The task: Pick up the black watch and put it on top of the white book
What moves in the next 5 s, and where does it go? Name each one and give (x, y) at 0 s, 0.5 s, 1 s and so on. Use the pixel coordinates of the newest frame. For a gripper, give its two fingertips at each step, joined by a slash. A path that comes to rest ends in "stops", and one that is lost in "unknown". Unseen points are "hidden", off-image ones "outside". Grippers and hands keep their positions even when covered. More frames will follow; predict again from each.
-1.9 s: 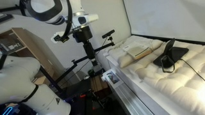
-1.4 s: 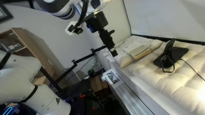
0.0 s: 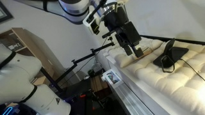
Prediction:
gripper: (140, 56)/(130, 55) (155, 54)/(138, 62) (160, 40)/(143, 58) (157, 41)/(142, 61) (177, 52)/(156, 65) (187, 64)/(164, 67) (188, 65)/(165, 67) (187, 64)/(163, 67) (185, 67)/(161, 72) (180, 66)/(159, 72) (172, 62)/(154, 68)

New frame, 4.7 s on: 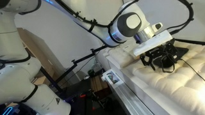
gripper: (175, 63)/(156, 69) (172, 63)/(154, 70) (173, 67)/(155, 72) (170, 68)/(153, 73) (172, 71)/(153, 75) (172, 70)/(154, 75) (171, 69)/(153, 74) (171, 68)/(153, 73) (171, 68)/(153, 73) (169, 68)/(153, 74) (167, 69)/(153, 74)

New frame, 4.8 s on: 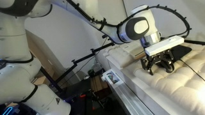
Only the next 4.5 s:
black watch: (168, 65) (166, 65) (162, 64) (161, 61) (160, 53) (156, 47) (150, 49) (144, 50) (142, 47) (142, 50)
gripper: (168, 68)/(153, 75) (164, 69)/(156, 73) (159, 68)/(158, 68) (160, 64)/(160, 65) (159, 52)/(159, 53) (155, 49)/(154, 50) (145, 51)/(144, 51) (143, 53)/(143, 54) (141, 50)/(141, 50) (142, 43)/(141, 46)

